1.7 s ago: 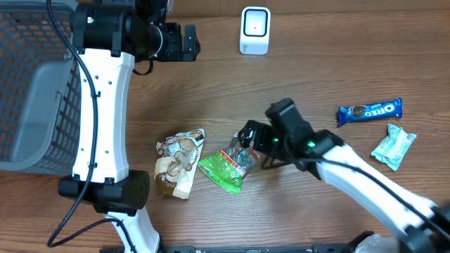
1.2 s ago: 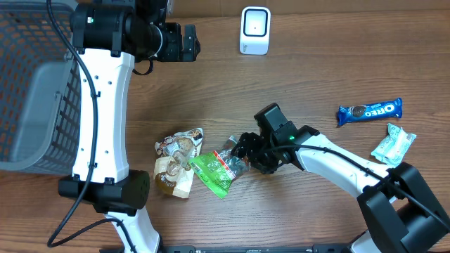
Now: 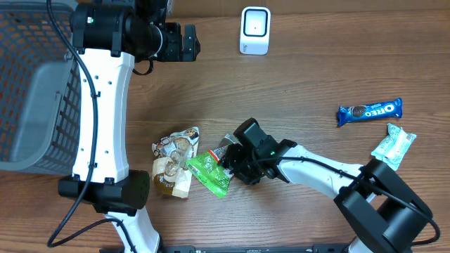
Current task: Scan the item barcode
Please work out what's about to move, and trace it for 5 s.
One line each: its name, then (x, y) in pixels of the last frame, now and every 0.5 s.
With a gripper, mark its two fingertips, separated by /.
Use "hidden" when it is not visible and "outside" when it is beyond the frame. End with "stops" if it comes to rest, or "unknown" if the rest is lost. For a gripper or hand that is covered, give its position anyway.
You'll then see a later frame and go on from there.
green and clear snack bag: (215, 166) (229, 157) (243, 148) (247, 147) (251, 146) (255, 145) (257, 128) (259, 110) (263, 91) (272, 68) (281, 45)
robot's right gripper: (220, 165)/(235, 174) (249, 147)/(256, 149) (260, 144)/(281, 141) (246, 133)/(267, 143) (253, 136)/(253, 137) (256, 129)/(256, 129) (264, 103)/(264, 103) (262, 100)/(262, 100) (269, 83)/(269, 83) (276, 70)/(276, 70) (278, 42)/(279, 42)

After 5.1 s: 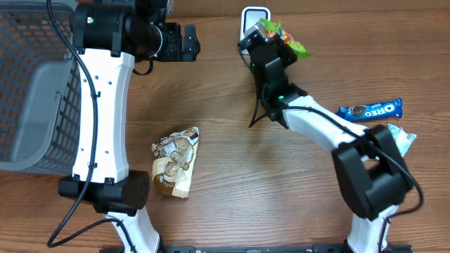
green and clear snack bag: (283, 40) (283, 35) (283, 30) (278, 29) (277, 26) (284, 18) (280, 24) (273, 23) (274, 42) (334, 85) (373, 128)
robot's right gripper: (277, 38)/(277, 38) (272, 34)/(272, 34) (274, 31)/(274, 31) (273, 23)/(273, 23) (271, 31)/(271, 30) (275, 25)/(275, 25) (275, 25)/(275, 25) (261, 28)/(261, 28) (273, 39)/(273, 39) (362, 76)/(362, 76) (387, 110)/(392, 113)

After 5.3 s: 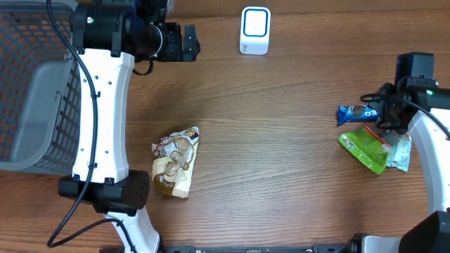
beige and brown snack pouch: (175, 162) (175, 162) (175, 162) (175, 162) (176, 162) (180, 162) (223, 148) (220, 150) (217, 154) (216, 155) (213, 158)
robot's left gripper: (157, 51)/(196, 48) (157, 51)/(196, 48) (157, 50)/(196, 47) (117, 57)/(157, 48) (101, 66)/(141, 54) (104, 71)/(143, 59) (109, 76)/(147, 65) (114, 74)/(152, 64) stops
robot's right gripper: (376, 103)/(395, 119) (310, 91)/(328, 101) (235, 112)/(253, 118) (186, 135)/(209, 139) (176, 152)/(200, 153) (187, 158)/(188, 158) (234, 145)/(234, 145) (224, 140)/(244, 141) (212, 141)/(234, 144) (212, 133)/(232, 133) (212, 161)/(230, 162)

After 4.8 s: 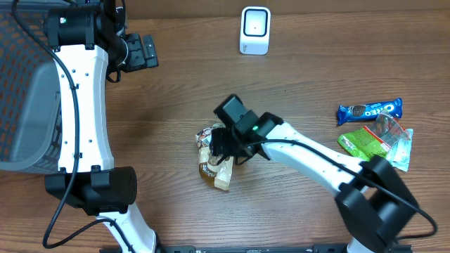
beige and brown snack pouch: (216, 155) (210, 163) (214, 160) (216, 157) (216, 157) (215, 158) (212, 166) (214, 141) (212, 119) (211, 114) (218, 119)
robot's left gripper: (114, 71)/(152, 61) (114, 71)/(152, 61) (114, 70)/(152, 60) (160, 92)/(187, 88) (192, 124)/(219, 125) (199, 137)/(222, 141) (209, 151)/(218, 152) (216, 133)/(217, 133) (200, 102)/(201, 101) stops
robot's right gripper: (212, 150)/(229, 151) (206, 162)/(221, 163) (220, 162)/(224, 162) (223, 150)/(240, 149) (236, 141)/(252, 145) (248, 141)/(263, 144) (249, 144)/(265, 147) (246, 142)/(260, 145) (225, 122)/(245, 128) (206, 119)/(227, 127) (209, 138)/(217, 141)

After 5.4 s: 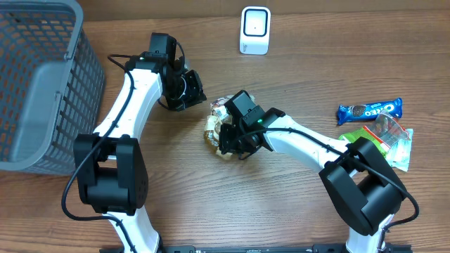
beige and brown snack pouch: (227, 126) (225, 128) (226, 127) (232, 124) (236, 120) (236, 117) (239, 123) (242, 128) (242, 128) (242, 125) (244, 118)
robot's left gripper: (202, 98)/(202, 98) (207, 101)/(212, 99) (199, 131)/(210, 128) (221, 143)/(223, 142) (225, 139)/(225, 139) (206, 140)/(206, 140) (201, 142)/(201, 142) (178, 114)/(178, 114) (171, 116)/(171, 116) (171, 117)/(171, 117) (164, 121)/(175, 113)
robot's right gripper: (222, 148)/(222, 148) (236, 131)/(255, 135) (234, 103)/(252, 97) (232, 103)/(248, 95) (237, 104)/(238, 104) (251, 102)/(252, 102) (258, 120)/(266, 125) (247, 106)/(264, 111) (233, 128)/(257, 137) (235, 130)/(248, 137) (251, 138)/(252, 138)

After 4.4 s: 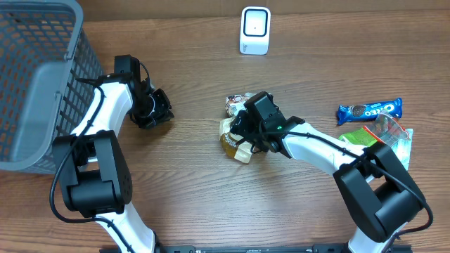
beige and brown snack pouch: (242, 126) (244, 119) (245, 112) (247, 108) (247, 112) (242, 95) (247, 79) (254, 93) (257, 124) (256, 132) (248, 138)
robot's left gripper: (171, 117)/(171, 117) (166, 120)/(174, 115) (157, 126)/(181, 109) stops
robot's right gripper: (233, 127)/(252, 138) (245, 136)/(246, 137) (256, 114)/(256, 114) (260, 113)/(260, 113) (259, 120)/(259, 120) (257, 106)/(257, 106) (262, 77)/(262, 77) (260, 112)/(260, 112) (253, 135)/(274, 131) (267, 120)/(280, 109) (246, 147)/(255, 135)

